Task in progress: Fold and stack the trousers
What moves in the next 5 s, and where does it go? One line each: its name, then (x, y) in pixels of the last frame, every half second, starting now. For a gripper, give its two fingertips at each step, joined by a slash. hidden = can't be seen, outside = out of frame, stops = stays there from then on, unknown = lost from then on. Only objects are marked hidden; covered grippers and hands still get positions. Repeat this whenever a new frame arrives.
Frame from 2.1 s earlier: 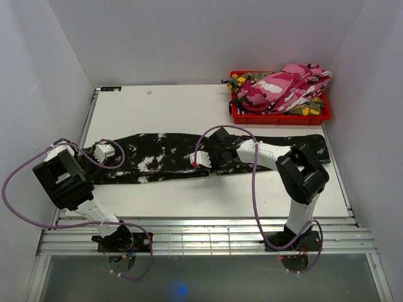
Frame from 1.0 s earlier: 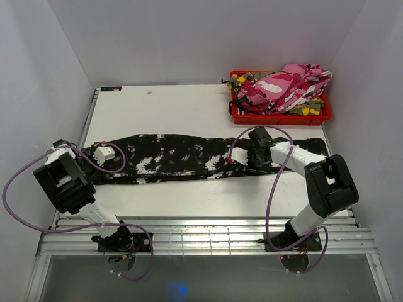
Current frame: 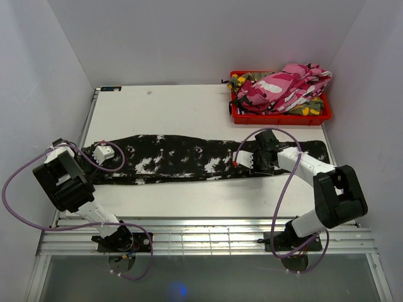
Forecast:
black and white patterned trousers: (198, 160) (197, 160) (195, 161) (192, 161) (192, 161) (193, 162) (195, 162) (195, 162) (195, 163) (197, 167) (205, 174)
robot's left gripper: (100, 177)/(102, 179) (99, 178)/(99, 178) (96, 178)/(96, 178) (87, 169)/(96, 183) (86, 143)/(99, 156) (105, 172)/(118, 178) (85, 129)/(103, 139) (118, 127)/(126, 133) (134, 136)/(139, 140) (139, 148)/(139, 148) (140, 160)/(140, 160)
robot's right gripper: (262, 170)/(262, 170) (261, 173)/(261, 173) (261, 174)/(261, 172) (274, 159)/(280, 147) (277, 161)/(284, 155) (283, 167)/(290, 162) (287, 140)/(301, 125) (222, 147)/(231, 131) (208, 139)/(218, 126) (197, 138)/(206, 126) (184, 136)/(189, 130)

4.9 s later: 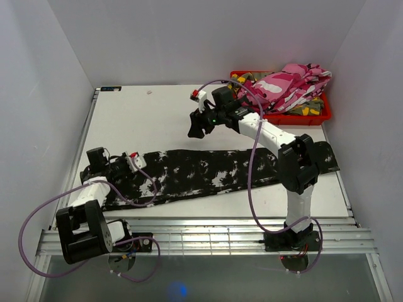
black and white patterned trousers: (205, 174) (208, 174) (210, 175) (213, 176) (214, 177) (215, 177) (215, 177) (215, 177) (215, 176) (220, 168) (226, 158)
robot's left gripper: (140, 159)/(140, 159) (145, 161)/(145, 161) (149, 163)/(149, 163) (130, 131)/(133, 141) (122, 117)/(126, 123) (155, 148)/(160, 152) (163, 157)/(169, 159) (165, 161)/(169, 162) (168, 164)/(168, 164) (165, 140)/(165, 140) (167, 132)/(167, 132)
robot's right gripper: (187, 136)/(193, 129) (173, 143)/(179, 136) (168, 160)/(171, 147) (176, 161)/(176, 161) (180, 172)/(180, 172) (179, 165)/(179, 165) (179, 168)/(179, 168) (179, 168)/(179, 168) (180, 173)/(181, 164) (176, 169)/(177, 160) (182, 179)/(183, 173)

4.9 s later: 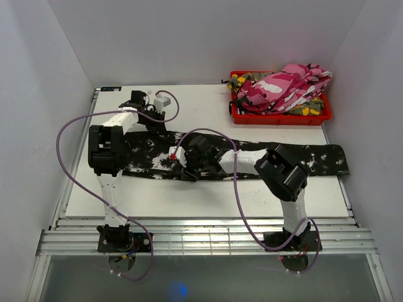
robot's left gripper: (167, 133)/(167, 133) (168, 131)/(168, 131) (168, 130)/(168, 130) (168, 130)/(168, 130) (168, 130)/(168, 130) (168, 130)/(168, 130) (168, 130)/(168, 130) (168, 130)/(168, 130) (167, 130)/(167, 130) (166, 130)/(166, 130) (161, 127)/(163, 128)
robot's right gripper: (182, 180)/(183, 173) (183, 178)/(183, 177) (175, 177)/(176, 172) (168, 173)/(168, 172) (166, 178)/(166, 174) (164, 171)/(165, 167) (162, 172)/(164, 164) (163, 171)/(163, 171) (163, 175)/(163, 174) stops

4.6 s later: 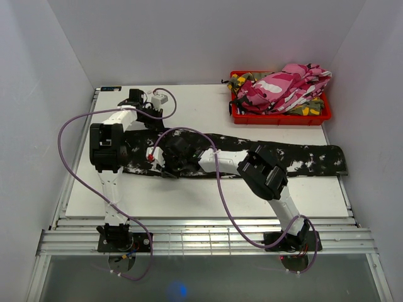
black and white patterned trousers: (224, 156) (220, 156) (216, 155) (210, 156) (201, 158) (198, 159) (198, 159) (198, 159) (198, 159) (203, 158) (202, 155)
robot's left gripper: (164, 130)/(164, 130) (157, 120)/(164, 123) (109, 114)/(122, 115) (122, 160)/(131, 156) (104, 150)/(115, 148) (121, 132)/(132, 134) (129, 144)/(140, 144) (127, 139)/(139, 139) (126, 137)/(138, 137) (125, 139)/(138, 139) (121, 139)/(135, 139)
robot's right gripper: (162, 177)/(162, 177) (161, 181)/(162, 177) (176, 150)/(182, 138) (224, 163)/(233, 155) (236, 162)/(247, 155) (288, 169)/(299, 166) (297, 156)/(310, 153) (305, 184)/(324, 184) (310, 179)/(323, 180) (322, 170)/(323, 170) (325, 155)/(326, 155)

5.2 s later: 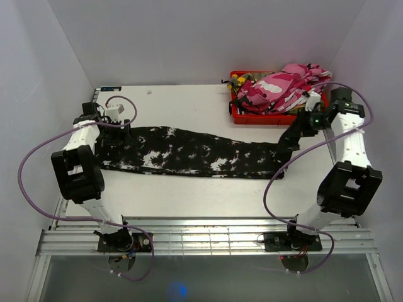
black and white patterned trousers: (192, 153) (184, 152) (178, 152) (176, 152) (175, 152) (175, 152) (175, 152) (171, 154) (168, 155) (171, 154) (181, 153)
robot's left gripper: (122, 144)/(136, 144) (125, 158)/(138, 157) (126, 159)/(139, 158) (126, 159)/(139, 158) (127, 159)/(140, 158) (140, 136)/(151, 139) (189, 139)/(196, 141) (189, 146)/(194, 145) (183, 146)/(190, 146) (136, 130)/(147, 127) (91, 152)/(105, 146)
robot's right gripper: (287, 135)/(288, 135) (230, 134)/(230, 134) (202, 140)/(202, 140) (194, 144)/(195, 144) (189, 148)/(193, 148) (211, 126)/(215, 126) (240, 151)/(242, 150) (242, 160)/(245, 158) (257, 157)/(266, 157) (243, 153)/(246, 155) (256, 150)/(256, 151)

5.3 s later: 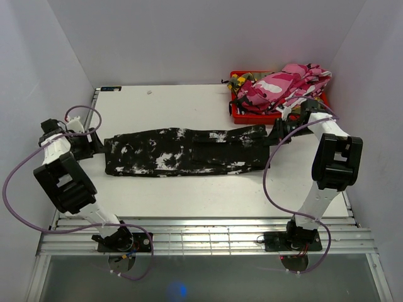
black and white patterned trousers: (187, 152) (192, 149) (196, 146) (195, 146) (192, 147) (191, 148) stops
robot's left gripper: (93, 155)/(107, 151) (114, 162)/(120, 160) (142, 158)/(142, 158) (150, 159)/(150, 159) (153, 159)/(153, 159) (154, 161)/(154, 161) (154, 162)/(154, 162) (142, 154)/(150, 152) (131, 139)/(136, 142) (150, 134)/(152, 140) (154, 136)/(155, 145)
robot's right gripper: (263, 145)/(263, 145) (263, 134)/(264, 134) (239, 121)/(239, 121) (196, 122)/(196, 122) (168, 138)/(169, 138) (157, 141)/(157, 141) (152, 149)/(153, 150) (150, 144)/(155, 146) (175, 155)/(177, 152) (178, 161)/(179, 158) (177, 163)/(179, 160)

